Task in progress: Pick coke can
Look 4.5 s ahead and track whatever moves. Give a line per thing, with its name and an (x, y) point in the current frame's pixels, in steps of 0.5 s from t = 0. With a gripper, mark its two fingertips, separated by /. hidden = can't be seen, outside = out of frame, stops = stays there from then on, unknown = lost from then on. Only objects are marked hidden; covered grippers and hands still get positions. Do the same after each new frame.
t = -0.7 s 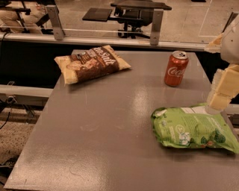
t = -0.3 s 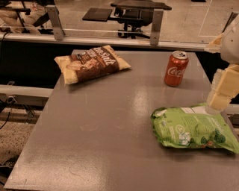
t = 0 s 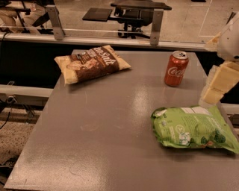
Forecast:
red Coca-Cola can: (176, 69) (176, 69) (176, 69) (176, 69) (176, 69) (176, 69) (176, 69) (177, 60) (177, 51) (176, 45)
robot gripper: (204, 104)/(206, 48) (196, 88)/(203, 43) (189, 81)/(199, 43) (183, 77)/(195, 45) (177, 73)/(190, 47) (171, 73)/(182, 51) (170, 70)/(176, 58) (170, 61)/(176, 49) (171, 51)/(176, 40) (170, 45)/(175, 33)

